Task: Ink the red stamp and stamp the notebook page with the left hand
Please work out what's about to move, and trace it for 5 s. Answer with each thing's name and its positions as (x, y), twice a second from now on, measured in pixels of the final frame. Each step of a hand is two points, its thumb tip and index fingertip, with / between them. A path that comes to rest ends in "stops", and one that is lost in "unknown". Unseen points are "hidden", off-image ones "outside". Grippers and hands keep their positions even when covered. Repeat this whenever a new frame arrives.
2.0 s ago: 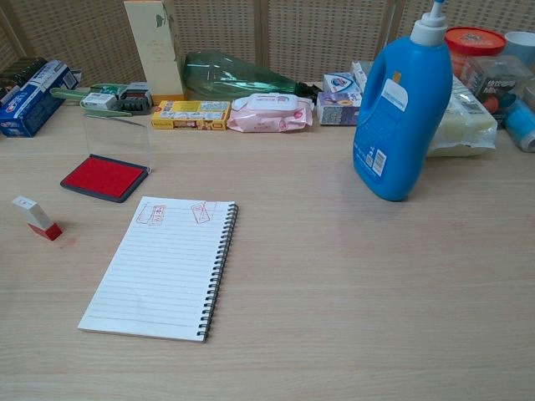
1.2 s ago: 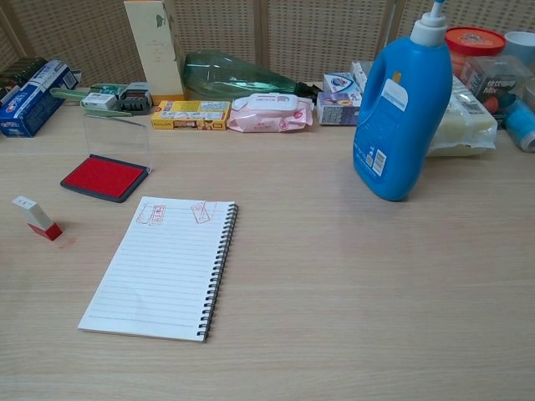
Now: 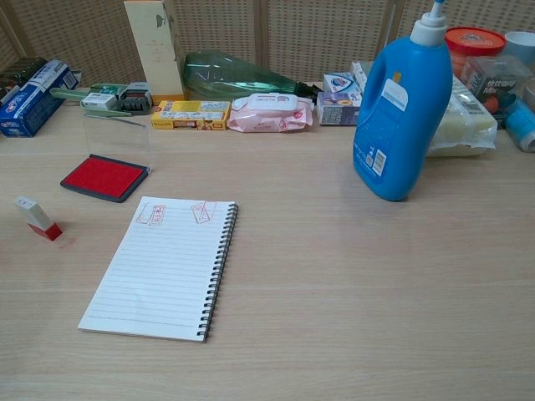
red and white stamp: (38, 218) (38, 218) (38, 218) (38, 218) (38, 218) (39, 218) (39, 217) (37, 211) (40, 186) (60, 166) (80, 170)
left robot hand: outside outside (0, 199)/(3, 176) (3, 204)/(15, 184) (11, 209)/(28, 190) (20, 213)/(36, 195) (25, 214)/(36, 200) (17, 209)/(29, 201) (21, 183)/(33, 176) (44, 158)/(57, 156) (67, 160)/(80, 160)

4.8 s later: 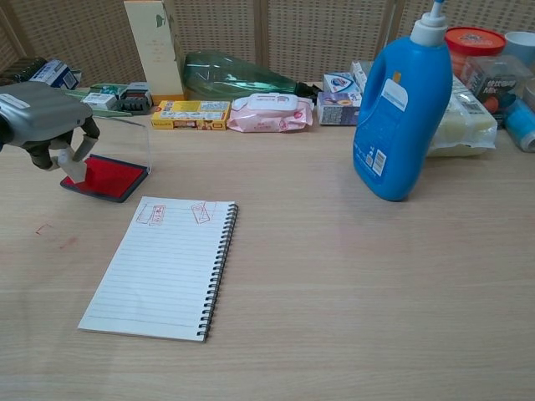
red and white stamp: (76, 170) (85, 170) (89, 171) (89, 171) (97, 148) (124, 176) (161, 259) (162, 288) (167, 290) (171, 294) (172, 296)
left robot hand: (64, 160)/(76, 160) (73, 160)/(86, 159) (77, 162)/(91, 161) (78, 164)/(90, 163) (83, 139)/(96, 138) (106, 164)/(122, 165) (143, 243)/(160, 248) (145, 272)/(162, 278) (151, 276)/(168, 283) (155, 281)/(173, 288) (157, 284)/(175, 291)

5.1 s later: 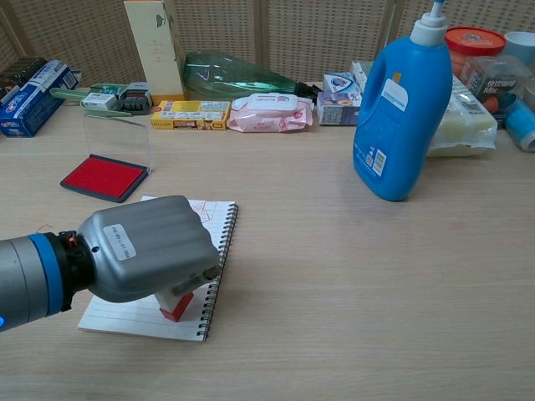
red and white stamp: (172, 297) (172, 297) (173, 298) (168, 296) (138, 228) (41, 194) (16, 200) (27, 208) (45, 217) (59, 219) (72, 213)
left robot hand: (157, 285)/(175, 292) (158, 286)/(176, 292) (158, 287)/(176, 294) (152, 280)/(169, 288) (121, 212)/(137, 217) (21, 177)/(36, 182) (0, 185)/(10, 189) (10, 197)/(23, 198) (27, 207)/(40, 203) (38, 214)/(48, 205) (38, 206)/(48, 195)

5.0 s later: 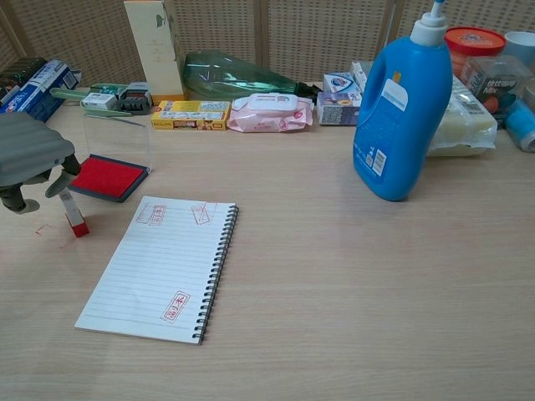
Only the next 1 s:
robot's left hand: (42, 198) (9, 170) outside

